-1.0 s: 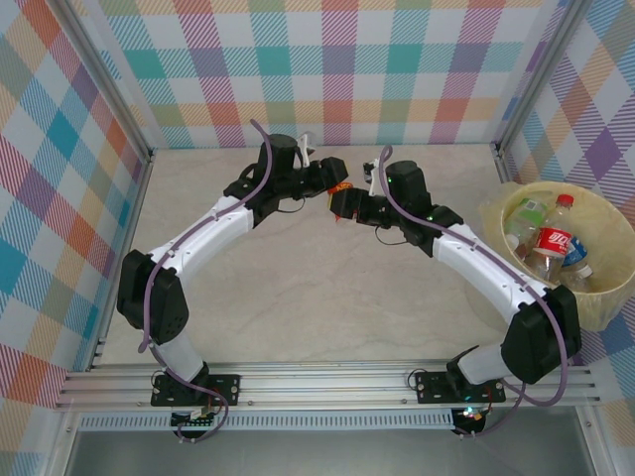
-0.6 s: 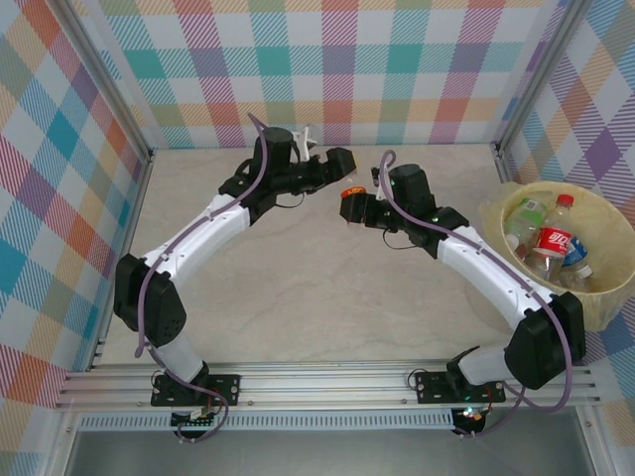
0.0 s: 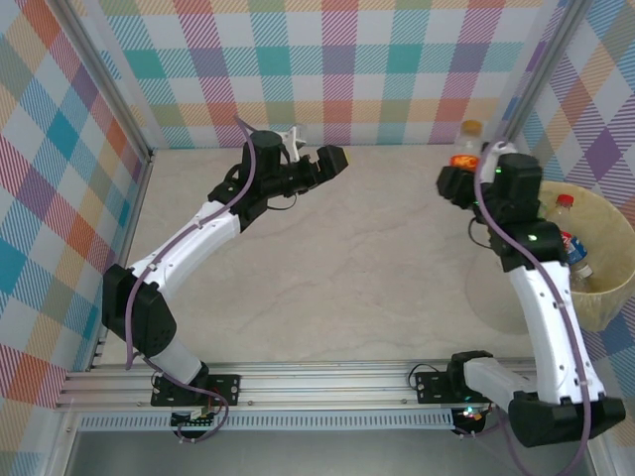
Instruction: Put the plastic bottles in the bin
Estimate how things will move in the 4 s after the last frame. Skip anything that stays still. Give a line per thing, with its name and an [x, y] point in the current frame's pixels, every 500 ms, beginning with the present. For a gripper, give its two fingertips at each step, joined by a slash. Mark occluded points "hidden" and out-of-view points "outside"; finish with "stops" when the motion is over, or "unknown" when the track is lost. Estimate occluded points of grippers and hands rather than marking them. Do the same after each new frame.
clear bottle with orange label: [464, 164] [558, 174] [601, 241] [599, 266] [593, 267] stops
robot's left gripper: [324, 171]/[346, 158] [325, 170]/[347, 155] [322, 179]/[345, 164] [315, 184]/[340, 170] [278, 181]/[308, 166] [212, 197]/[250, 184] [183, 237]/[218, 227] [199, 238]/[233, 234] [202, 235]/[235, 232]
robot's right gripper: [445, 172]/[467, 177] [538, 183]/[568, 192] [571, 224]/[616, 241] [562, 220]/[613, 241] [475, 177]/[522, 186] [381, 190]/[415, 186] [389, 226]/[421, 223] [412, 232]/[443, 232] [413, 234]/[443, 232]

